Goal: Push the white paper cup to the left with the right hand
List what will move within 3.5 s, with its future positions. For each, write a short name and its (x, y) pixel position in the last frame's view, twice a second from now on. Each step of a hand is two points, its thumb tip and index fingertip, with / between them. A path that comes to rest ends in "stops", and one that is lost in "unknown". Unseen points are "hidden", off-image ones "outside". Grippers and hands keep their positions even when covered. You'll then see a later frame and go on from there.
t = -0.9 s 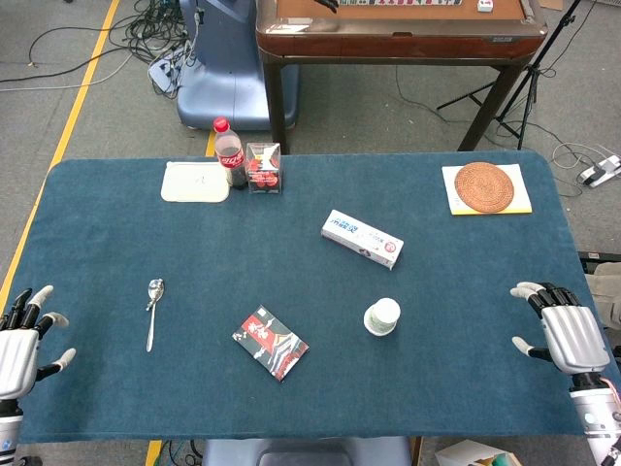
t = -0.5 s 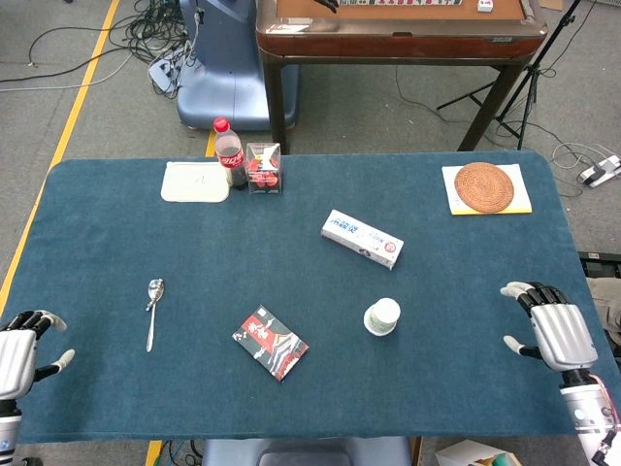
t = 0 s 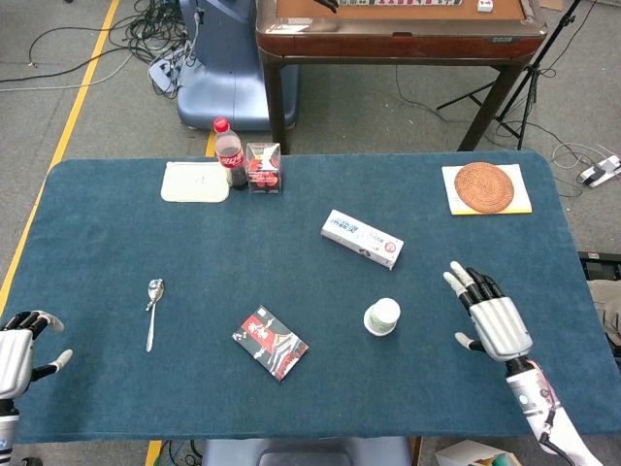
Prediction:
white paper cup: (381, 317) (381, 317) (378, 315) (366, 308) (351, 299) (335, 289) (329, 285) (329, 285)
left robot hand: (70, 351)/(62, 328) (69, 353)/(60, 329) (66, 354)/(56, 330) (63, 354)/(53, 331) (60, 354)/(49, 332) (56, 355)/(45, 334) stops
right robot hand: (457, 336)/(445, 275) (423, 330)/(405, 274) (396, 324)/(374, 270) (380, 316)/(358, 263) (364, 307)/(343, 255) (348, 298)/(327, 246) (357, 300)/(337, 245) (432, 317)/(416, 255)

